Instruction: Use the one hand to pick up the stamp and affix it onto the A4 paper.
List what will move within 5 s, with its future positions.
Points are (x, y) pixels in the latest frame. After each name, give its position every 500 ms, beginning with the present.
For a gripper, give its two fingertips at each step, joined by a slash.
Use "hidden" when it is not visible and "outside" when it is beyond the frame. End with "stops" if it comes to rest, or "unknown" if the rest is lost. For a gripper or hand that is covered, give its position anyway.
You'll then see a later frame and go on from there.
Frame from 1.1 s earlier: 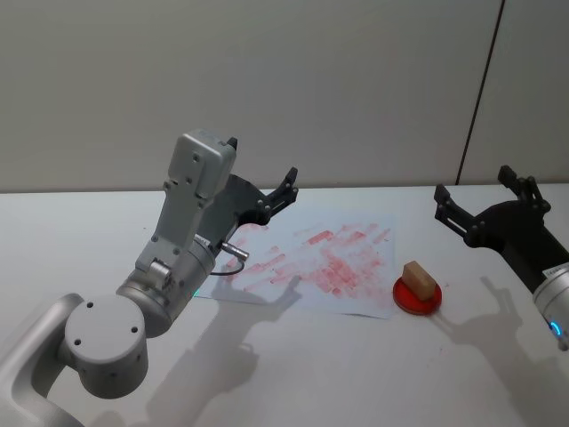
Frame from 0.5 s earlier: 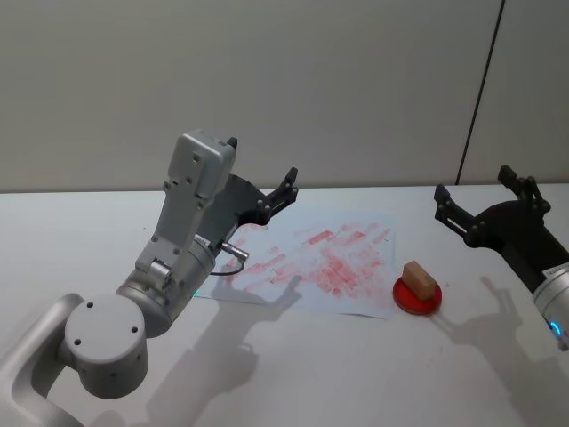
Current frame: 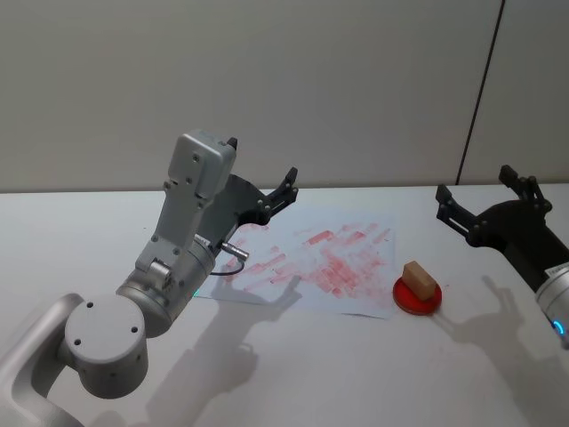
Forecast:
brown rectangular stamp: (419, 280) (419, 280) (419, 280) (419, 280) (419, 280) (419, 280) (419, 280) (419, 280) (415, 272) (389, 239) (361, 238)
robot's right gripper: (443, 191)/(502, 172) (468, 205)/(527, 189) (458, 250)/(515, 232) (431, 274)/(484, 253) (406, 279)/(457, 256) (394, 280)/(442, 257) (393, 279)/(435, 260) (403, 275)/(423, 265) (409, 268)/(420, 263) (381, 223)/(392, 218) (349, 229)/(359, 223)

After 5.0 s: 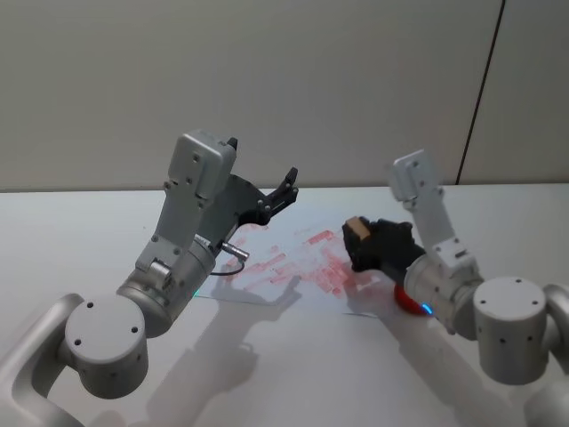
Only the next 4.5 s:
brown rectangular stamp: (361, 238) (349, 273) (348, 282) (358, 261) (387, 247) (427, 252) (434, 265) (426, 274) (423, 279) (422, 281)
robot's right gripper: (349, 229)/(359, 223) (339, 265)/(349, 259) (337, 278)/(347, 271) (337, 264)/(347, 258) (374, 232)/(385, 228) (421, 244)/(433, 240) (423, 258)/(434, 253) (413, 267)/(424, 262) (405, 274)/(424, 263) (394, 282)/(434, 259)

